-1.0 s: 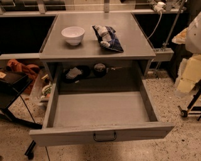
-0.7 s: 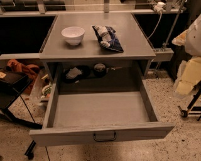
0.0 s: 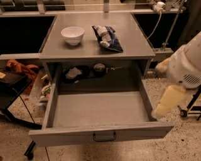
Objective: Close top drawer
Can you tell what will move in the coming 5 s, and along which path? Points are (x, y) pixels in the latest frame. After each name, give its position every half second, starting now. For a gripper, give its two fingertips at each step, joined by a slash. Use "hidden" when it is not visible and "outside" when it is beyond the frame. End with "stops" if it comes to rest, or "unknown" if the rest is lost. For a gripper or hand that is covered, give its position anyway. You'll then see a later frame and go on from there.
gray drawer with black handle: (100, 104) (100, 104) (100, 104) (100, 104) (100, 104) (100, 99) (99, 89) (98, 81) (98, 80) (98, 80) (98, 78)
robot gripper: (156, 69)/(155, 117) (145, 102)/(144, 124) (139, 122)/(139, 131) (134, 133)/(135, 136) (131, 135)/(132, 138) (129, 128)/(130, 130) (130, 111)/(128, 128) (131, 96)/(126, 129) (131, 96)/(126, 129) (129, 91)/(124, 119) (122, 89)/(119, 102)

